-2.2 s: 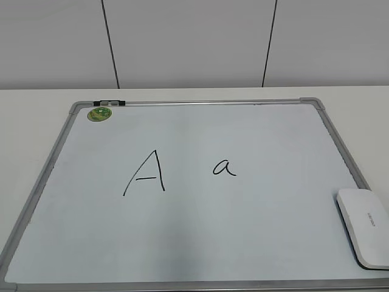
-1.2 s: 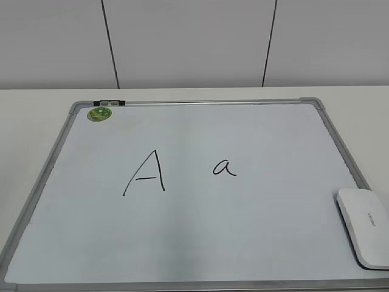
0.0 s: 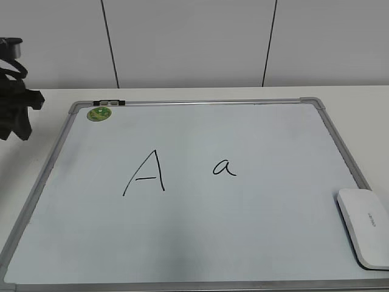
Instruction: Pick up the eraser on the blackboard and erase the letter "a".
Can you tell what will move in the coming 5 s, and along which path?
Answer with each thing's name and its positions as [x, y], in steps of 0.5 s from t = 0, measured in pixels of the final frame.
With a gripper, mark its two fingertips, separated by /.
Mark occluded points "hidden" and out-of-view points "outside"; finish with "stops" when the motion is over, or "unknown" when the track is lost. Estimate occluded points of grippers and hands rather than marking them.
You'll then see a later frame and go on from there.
robot's left gripper: [31, 119]/[48, 119] [52, 145]/[68, 145] [48, 154]/[64, 154] [51, 158]/[65, 159] [59, 158]/[61, 158] [60, 158]/[62, 158] stops
robot's right gripper: outside outside outside outside outside outside outside [387, 216]/outside [372, 224]/outside [356, 216]/outside [349, 219]/outside

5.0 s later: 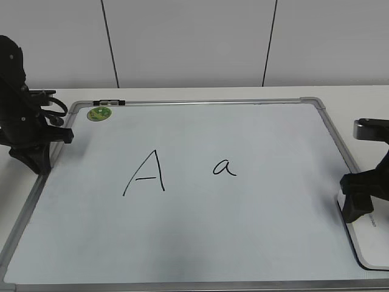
white board eraser: [367, 228] [367, 228] [367, 228] [366, 215] [334, 182] [286, 160] [265, 161] [229, 173] [227, 160] [244, 137] [273, 125]
robot's right gripper: [349, 219]/outside [347, 218]/outside [349, 227]/[386, 228] [348, 226]/[383, 228] [322, 180]/[355, 178] [261, 151]/[288, 147] [246, 163]/[272, 159] [211, 175]/[235, 167] [191, 180]/[216, 174] [202, 138]/[228, 131] [250, 118]/[277, 112]

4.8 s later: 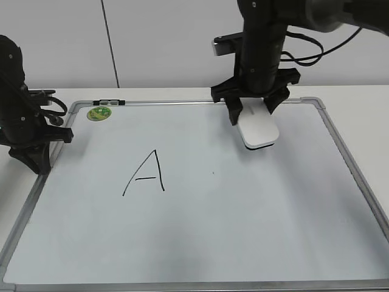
white board eraser: [255, 122] [310, 133] [338, 148] [340, 149] [341, 151] [343, 156] [342, 162] stops
robot's left gripper: [63, 159]/[65, 159] [63, 159]/[65, 159] [63, 159]/[65, 159] [63, 159]/[65, 159] [63, 159]/[65, 159] [63, 159]/[65, 159] [63, 159]/[65, 159] [63, 159]/[65, 159] [38, 140]/[70, 141] [19, 137]/[52, 139] outside/[30, 56]
robot's right gripper: [233, 120]/[259, 113] [293, 132]/[321, 128] [320, 149]/[350, 145] [320, 149]/[350, 145] [324, 149]/[354, 145] [325, 153]/[354, 153] [325, 162]/[353, 162] [316, 148]/[351, 148] [323, 124]/[360, 123] [338, 104]/[373, 105] [364, 116]/outside

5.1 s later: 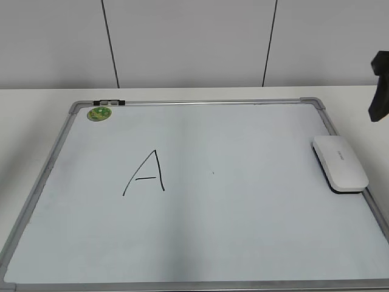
robot's left gripper: outside/[12, 50] outside outside stops
robot's right gripper: [375, 114]/outside outside outside outside stops

